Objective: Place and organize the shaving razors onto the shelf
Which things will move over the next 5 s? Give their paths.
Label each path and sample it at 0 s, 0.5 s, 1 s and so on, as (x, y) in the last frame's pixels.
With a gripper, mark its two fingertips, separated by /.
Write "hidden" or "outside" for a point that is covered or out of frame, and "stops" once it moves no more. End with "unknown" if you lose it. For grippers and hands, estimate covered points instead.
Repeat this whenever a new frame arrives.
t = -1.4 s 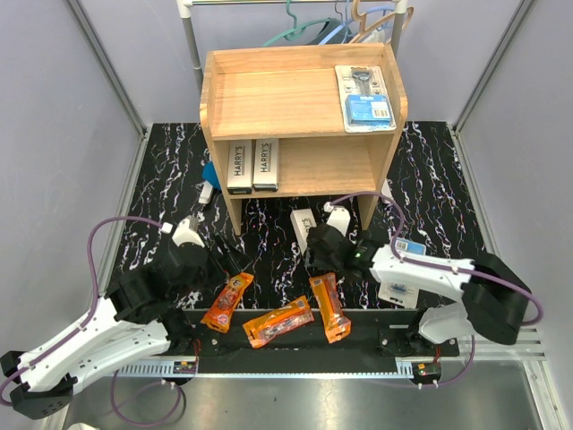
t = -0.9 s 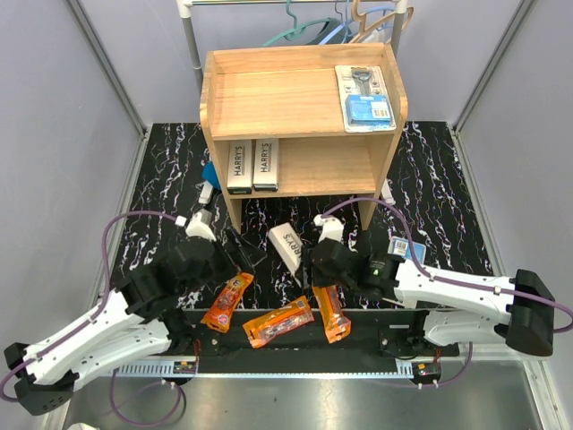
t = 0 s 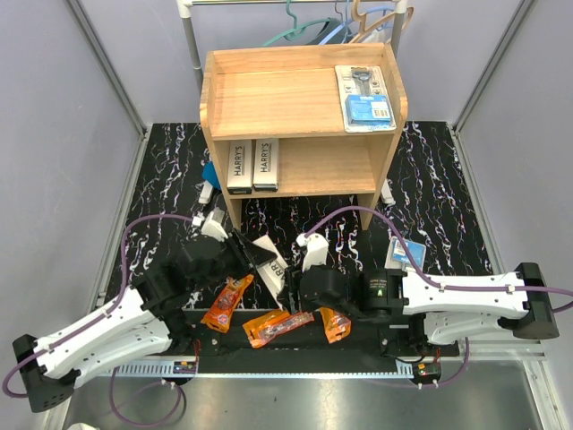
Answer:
white Harry's razor box: (275, 271) (282, 266) (288, 260) (295, 255) (296, 255) (296, 256) (298, 256) (298, 255) (300, 249) (299, 225) (296, 200)
robot's left gripper: (269, 260)/(274, 256) (267, 261)/(273, 257) (275, 248)/(279, 246) (291, 238)/(292, 236) (292, 238)/(293, 237) (292, 239)/(292, 238) (286, 245)/(291, 240) (236, 250)/(256, 239) (181, 269)/(209, 251) (188, 274)/(215, 257) (191, 273)/(218, 257)
robot's right gripper: (280, 296)/(298, 289) (288, 288)/(316, 279) (310, 283)/(328, 284) (303, 283)/(315, 286) (305, 282)/(312, 285) (305, 282)/(308, 283) (305, 283)/(308, 284) (307, 280)/(310, 282) (308, 277)/(312, 279) (307, 254)/(311, 256) (297, 226)/(302, 230)

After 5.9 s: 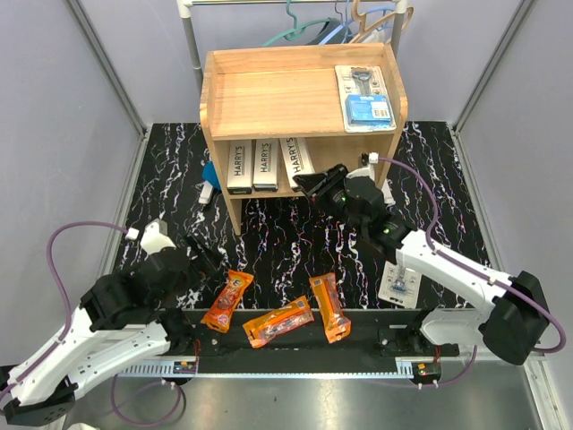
robot's left gripper: (195, 274)/(221, 258) (195, 273)/(221, 258) (194, 273)/(220, 258) (194, 274)/(220, 258) (196, 273)/(221, 257) (198, 275)/(224, 260) (218, 271)/(246, 263) (247, 279)/(276, 283) (274, 301)/(301, 319) (279, 307)/(301, 326) (287, 312)/(291, 316)
robot's right gripper: (297, 178)/(301, 184) (292, 181)/(297, 187) (286, 175)/(290, 182) (275, 171)/(286, 189) (275, 185)/(291, 206) (287, 180)/(302, 200) (295, 199)/(312, 216) (328, 248)/(349, 264) (345, 272)/(366, 289) (352, 280)/(373, 297) (352, 280)/(373, 297)

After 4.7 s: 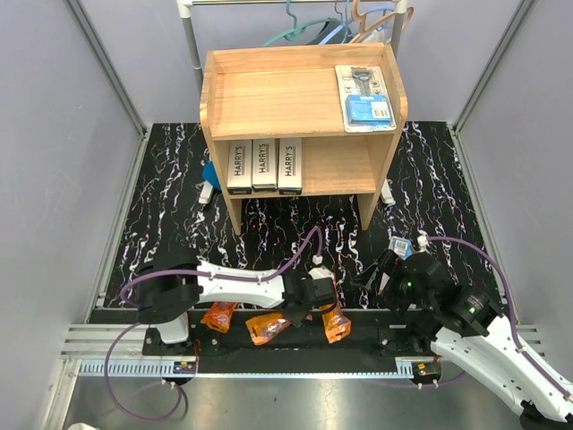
orange razor pack: (278, 322) (277, 316) (276, 295) (273, 274) (277, 262) (283, 260) (288, 258) (296, 257) (300, 258) (303, 259) (310, 260)
robot's left gripper: (288, 312)/(295, 319) (284, 303)/(289, 307) (269, 262)/(274, 263) (263, 255)/(268, 253) (273, 254)/(276, 250) (285, 263)/(286, 257) (285, 259)/(286, 254) (294, 255)/(294, 249) (300, 261)/(301, 256) (301, 262)/(302, 257) (297, 276)/(304, 253)
robot's right gripper: (352, 280)/(373, 297) (348, 279)/(369, 296) (333, 270)/(348, 285) (316, 271)/(334, 282) (276, 298)/(304, 296) (278, 283)/(302, 281) (289, 282)/(314, 281) (301, 280)/(318, 281) (302, 281)/(319, 282) (303, 281)/(314, 281) (309, 283)/(310, 283)

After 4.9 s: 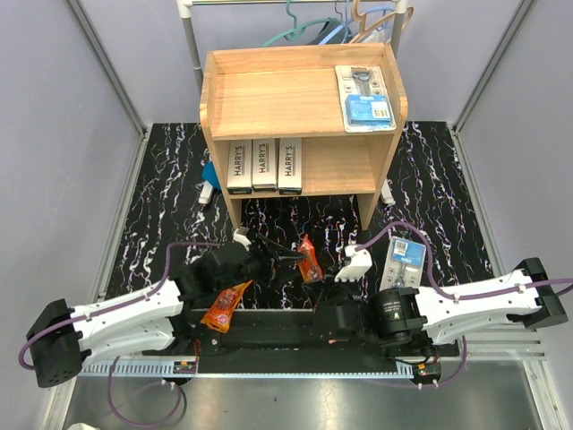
orange razor pack: (310, 260) (313, 260) (314, 257) (330, 232) (333, 211) (322, 184) (316, 165) (318, 160) (313, 159) (313, 160) (314, 164)
robot's left gripper: (300, 271)/(304, 256) (261, 266)/(277, 244) (213, 253)/(245, 239) (201, 261)/(235, 249) (202, 262)/(236, 251) (202, 263)/(236, 252) stops
robot's right gripper: (308, 284)/(309, 284) (312, 282)/(313, 282) (313, 280)/(314, 280) (326, 250)/(327, 250) (327, 237)/(328, 237) (317, 208)/(318, 208) (310, 187)/(311, 187) (314, 180)/(315, 180) (308, 177)/(309, 177) (295, 172)/(305, 176) (297, 174)/(323, 184)

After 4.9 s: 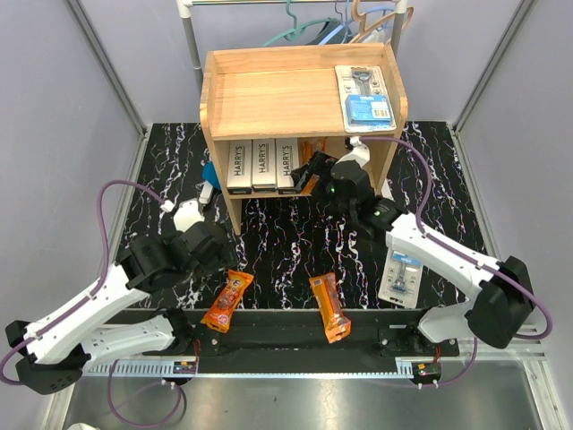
orange razor pack: (227, 301) (227, 301) (227, 301) (227, 301) (231, 300) (236, 298) (247, 284) (259, 271) (270, 263) (277, 262) (282, 265)
robot's left gripper: (202, 266)/(235, 255) (204, 267)/(237, 257) (206, 270)/(239, 262) (215, 291)/(247, 285) (226, 294)/(249, 291) (240, 291)/(241, 291) (248, 274)/(248, 274) (261, 263)/(261, 263) (266, 253)/(266, 253) (276, 253)/(276, 253) (281, 253)/(281, 253)
robot's right gripper: (293, 172)/(319, 182) (307, 179)/(334, 190) (328, 185)/(354, 197) (332, 211)/(356, 225) (318, 251)/(343, 261) (307, 257)/(332, 266) (285, 274)/(311, 278) (267, 282)/(291, 284) (272, 281)/(292, 284) (283, 276)/(296, 279) (290, 276)/(292, 277)

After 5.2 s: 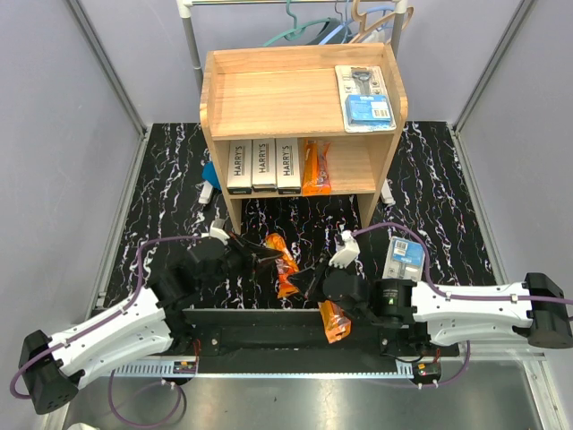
orange razor pack: (284, 265) (290, 264) (290, 264) (294, 256) (301, 211) (324, 176) (339, 165) (339, 163) (339, 163) (347, 164) (351, 164)
robot's left gripper: (281, 254)/(281, 253) (258, 259)/(270, 239) (225, 255)/(256, 244) (213, 265)/(245, 256) (214, 267)/(246, 258) (217, 268)/(249, 259) (217, 270)/(249, 261) (220, 271)/(251, 262) (222, 272)/(254, 263) (225, 273)/(256, 264) (227, 275)/(258, 267)
robot's right gripper: (292, 277)/(293, 277) (298, 278)/(300, 278) (299, 278)/(301, 278) (303, 269)/(305, 270) (309, 226)/(310, 226) (332, 190)/(334, 191) (347, 181)/(349, 182) (346, 179)/(348, 180) (339, 177)/(348, 182) (337, 180)/(357, 192) (343, 179)/(364, 192)

